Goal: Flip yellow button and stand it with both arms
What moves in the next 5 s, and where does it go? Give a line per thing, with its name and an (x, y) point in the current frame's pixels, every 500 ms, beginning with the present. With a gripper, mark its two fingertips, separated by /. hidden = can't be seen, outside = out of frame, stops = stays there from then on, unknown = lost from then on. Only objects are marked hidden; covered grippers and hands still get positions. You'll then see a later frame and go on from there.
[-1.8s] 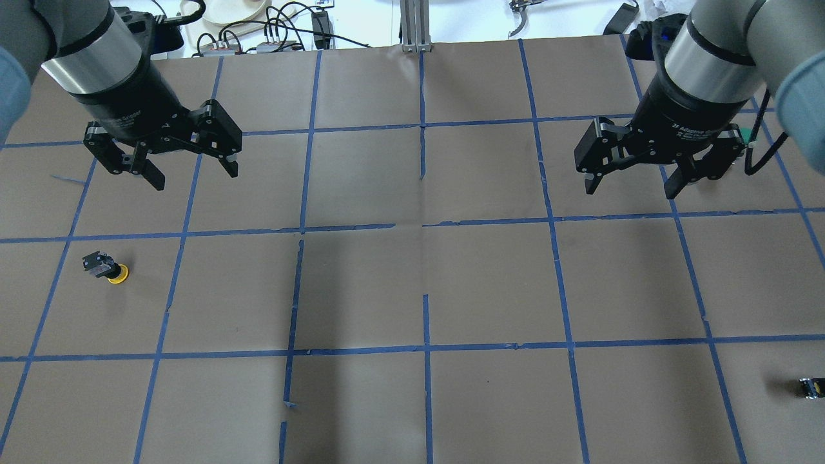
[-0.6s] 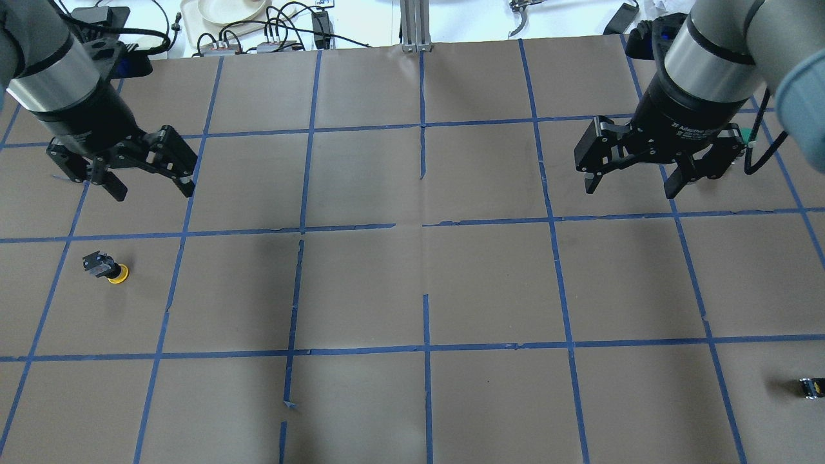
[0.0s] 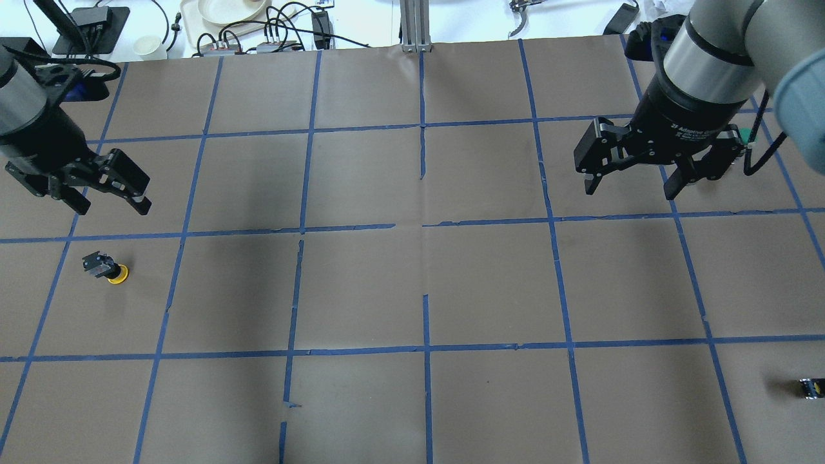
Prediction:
yellow push button: (106, 268) (106, 268) (106, 268) (106, 268) (106, 268) (108, 267) (109, 266) (182, 249) (256, 220) (303, 180) (348, 138)
robot's left gripper: (84, 213)/(136, 219) (89, 229)/(128, 249) (76, 242)/(104, 270) (75, 242)/(96, 275) (87, 247)/(103, 279) (95, 255)/(104, 276) (102, 251)/(107, 264) (165, 239)/(172, 248) (260, 205)/(267, 208) (306, 161)/(309, 156) (353, 130)/(351, 119)
robot's right gripper: (591, 189)/(664, 194) (591, 189)/(664, 194) (591, 190)/(664, 195) (590, 191)/(662, 196) (589, 191)/(661, 197) (589, 192)/(661, 198) (589, 193)/(659, 199) (595, 176)/(663, 194) (539, 126)/(587, 174) (493, 79)/(518, 146) (460, 88)/(478, 154)

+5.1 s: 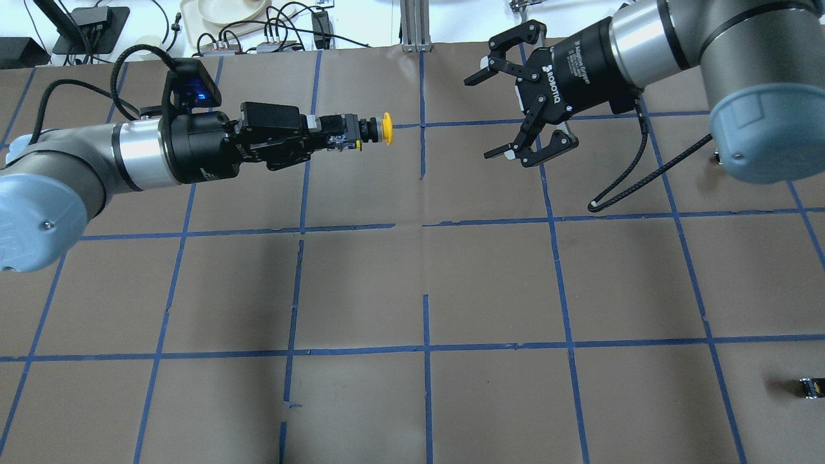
yellow push button: (358, 130) (388, 100) (391, 97) (391, 97) (391, 96) (393, 94) (404, 87) (458, 73) (535, 131) (611, 173) (688, 194)
robot's left gripper: (360, 126)/(357, 113) (374, 108)/(369, 94) (376, 106)/(371, 91) (376, 106)/(371, 91) (376, 106)/(371, 91) (377, 107)/(372, 92) (374, 119)/(364, 87) (370, 148)/(365, 104) (349, 180)/(365, 144) (299, 208)/(335, 191) (241, 211)/(293, 219)
robot's right gripper: (451, 89)/(469, 155) (428, 76)/(442, 146) (421, 42)/(431, 118) (406, 52)/(418, 129) (401, 65)/(410, 124) (400, 76)/(406, 110) (407, 71)/(412, 105) (470, 49)/(475, 83) (538, 113)/(554, 137) (606, 157)/(629, 170) (674, 179)/(699, 183)

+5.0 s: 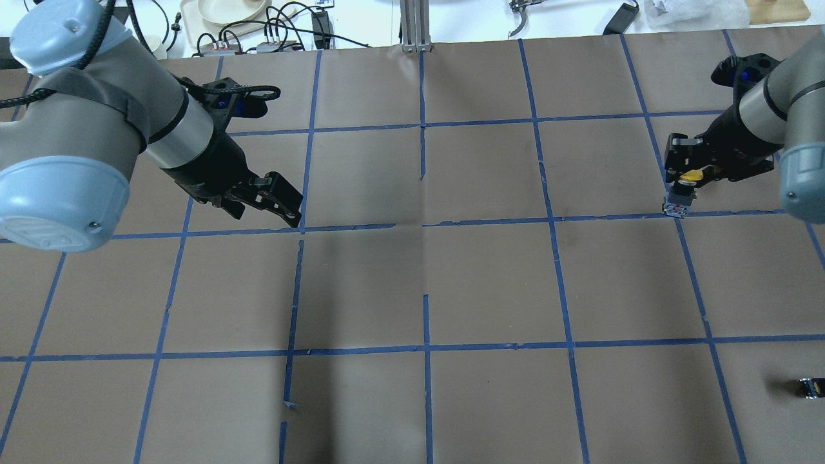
yellow push button: (682, 192) (758, 210) (770, 225) (771, 236) (770, 243) (765, 244) stops
robot's left gripper: (245, 214)/(296, 220) (197, 171)/(259, 180) (179, 156)/(244, 148) (178, 156)/(243, 146) (178, 156)/(242, 147) (179, 157)/(243, 148) (181, 159)/(245, 150) stops
robot's right gripper: (668, 178)/(693, 183) (746, 194)/(772, 195) (761, 209)/(785, 209) (769, 224)/(793, 225) (760, 230)/(783, 231) (758, 233)/(779, 232) (754, 231)/(775, 230) (755, 230)/(776, 230) (753, 233)/(773, 233) (754, 238)/(793, 238) (768, 226)/(820, 234)

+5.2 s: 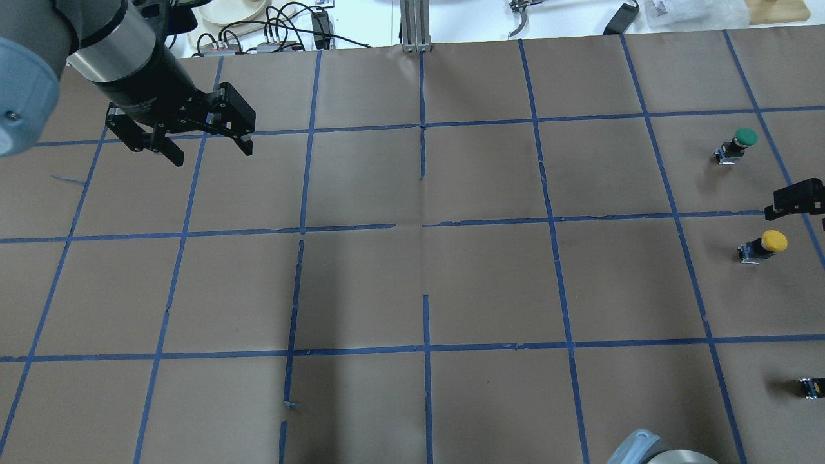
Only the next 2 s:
robot's right gripper: (769, 214)/(823, 225) (756, 180)/(818, 191) (719, 166)/(790, 171) (616, 179)/(686, 183) (586, 195)/(658, 201)

